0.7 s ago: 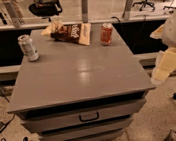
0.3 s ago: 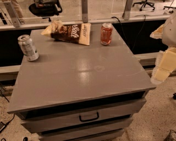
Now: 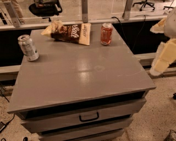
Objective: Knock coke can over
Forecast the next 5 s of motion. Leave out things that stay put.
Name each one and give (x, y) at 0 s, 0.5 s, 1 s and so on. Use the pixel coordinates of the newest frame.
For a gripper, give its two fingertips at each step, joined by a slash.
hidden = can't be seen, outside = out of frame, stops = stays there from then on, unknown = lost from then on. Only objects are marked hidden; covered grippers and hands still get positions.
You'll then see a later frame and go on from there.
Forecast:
robot gripper: (154, 73)/(152, 30) (146, 53)/(148, 16) (140, 43)/(146, 9) (136, 38)/(145, 6) (132, 33)/(144, 2) (122, 28)/(141, 4) (119, 26)/(139, 4) (112, 29)/(131, 9) (106, 33)/(124, 14) (102, 38)/(119, 18) (101, 37)/(114, 23)

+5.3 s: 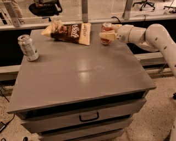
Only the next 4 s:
red coke can: (106, 34) (107, 33) (109, 31) (111, 27) (114, 24) (116, 31) (119, 39) (120, 44) (118, 45)
robot gripper: (100, 35)/(110, 26) (101, 34)/(108, 28) (103, 32)/(107, 27) (106, 30)/(109, 24) (108, 28)/(110, 21) (112, 36)/(111, 28) (115, 44)/(113, 36) (117, 50)/(114, 41) (116, 50)/(113, 42)

